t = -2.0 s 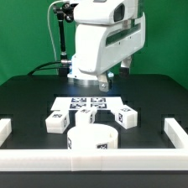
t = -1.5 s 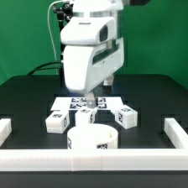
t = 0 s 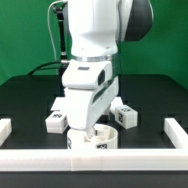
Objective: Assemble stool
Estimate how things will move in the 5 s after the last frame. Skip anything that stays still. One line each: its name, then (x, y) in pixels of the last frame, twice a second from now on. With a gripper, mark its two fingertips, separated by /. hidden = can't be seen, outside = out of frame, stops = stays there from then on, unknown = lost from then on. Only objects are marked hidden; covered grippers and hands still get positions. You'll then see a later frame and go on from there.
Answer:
round white stool seat: (93, 140) (93, 140) (95, 139) (103, 141) (125, 143) (146, 143) (151, 143) stops
gripper: (92, 138)/(102, 124) (97, 138)/(105, 127) (98, 136)/(103, 128) (99, 136)/(104, 129) (129, 141)/(132, 133) (148, 140)/(151, 133) (154, 140)/(157, 132) (152, 143)/(157, 129) (149, 125)/(157, 113) (136, 110)/(147, 101) (133, 111)/(146, 102)

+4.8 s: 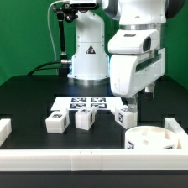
gripper: (136, 111)/(147, 101) (121, 111)/(143, 105) (120, 111)/(145, 106) (115, 107)/(141, 103) (117, 106)/(142, 100) (116, 111)/(140, 105) (112, 117)/(136, 112) (110, 117)/(134, 110) (116, 119)/(140, 112) (118, 124)/(142, 117) (123, 122)/(135, 119)

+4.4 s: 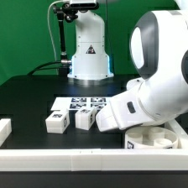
white stool leg: hidden hidden hidden hidden (130, 96) (135, 99) (140, 102) (140, 105) (150, 100) (156, 105) (170, 110)
gripper: (118, 124)/(142, 116) (121, 123)/(137, 118) (123, 120)/(135, 116) (121, 99)/(134, 95) (124, 102)/(138, 98) (128, 100)/(143, 96) (136, 100)/(151, 96) (131, 103)/(147, 101) (143, 98)/(160, 95) (154, 98)/(171, 94) (168, 107)/(186, 103)

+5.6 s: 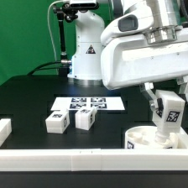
round white stool seat: (152, 142) (151, 142) (151, 142) (151, 142) (149, 141) (145, 142) (140, 142) stops
white stool leg: (168, 115) (169, 116) (169, 117) (169, 118) (167, 121) (163, 121) (156, 122) (154, 123) (152, 123) stops
gripper: (161, 108)/(179, 105) (162, 108)/(180, 105) (162, 110)/(179, 106) (162, 115)/(179, 111) (160, 116)/(177, 113) (157, 116)/(174, 113) (147, 117)/(165, 114) (144, 118)/(167, 114) (138, 109)/(174, 102) (141, 105)/(177, 98) (137, 108)/(173, 101)

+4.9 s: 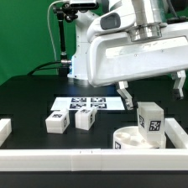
gripper: (136, 107)/(172, 101) (140, 109)/(174, 100) (143, 110)/(175, 98) (148, 113)/(164, 101) (151, 113)/(155, 102) (166, 110)/(151, 103) (169, 107)/(151, 100) (166, 108)/(148, 102) (162, 116)/(146, 108) (159, 115)/(149, 110) (157, 115)/(150, 110)

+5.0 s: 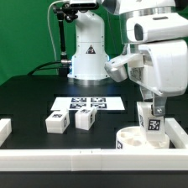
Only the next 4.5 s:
round white stool seat: (143, 143) (144, 143) (145, 142) (152, 141) (152, 142) (152, 142) (152, 142) stops
white stool leg: (151, 123) (151, 123) (152, 123) (161, 123) (162, 123) (163, 123) (163, 123) (168, 124) (170, 125) (170, 125)
gripper: (157, 115)/(150, 110) (153, 115)/(154, 109) (149, 116)/(159, 111) (153, 116)/(170, 112) (154, 115)/(174, 112) (153, 114)/(173, 113) (153, 113)/(171, 113) (158, 112)/(171, 114) (155, 104)/(183, 106) (151, 103)/(186, 100)

